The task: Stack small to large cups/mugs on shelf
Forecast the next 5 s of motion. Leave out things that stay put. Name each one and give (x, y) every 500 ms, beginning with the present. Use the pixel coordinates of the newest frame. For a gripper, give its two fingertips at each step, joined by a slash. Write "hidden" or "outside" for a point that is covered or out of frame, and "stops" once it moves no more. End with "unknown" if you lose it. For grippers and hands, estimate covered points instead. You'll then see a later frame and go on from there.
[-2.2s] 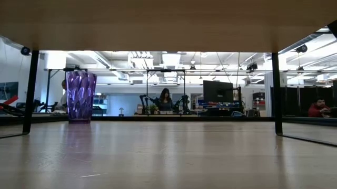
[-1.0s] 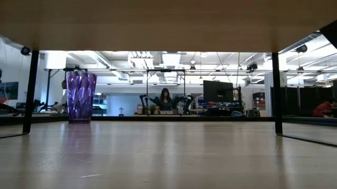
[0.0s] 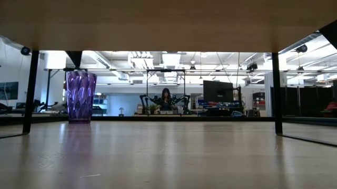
purple textured plastic cup: (81, 97) (81, 97) (77, 95) (73, 93) (69, 92) hidden hidden hidden hidden hidden hidden
left gripper: (77, 69)/(79, 69) (78, 75)/(82, 75) (75, 74)/(78, 74) (71, 73)/(74, 74) (67, 72)/(69, 73) outside outside outside outside outside outside

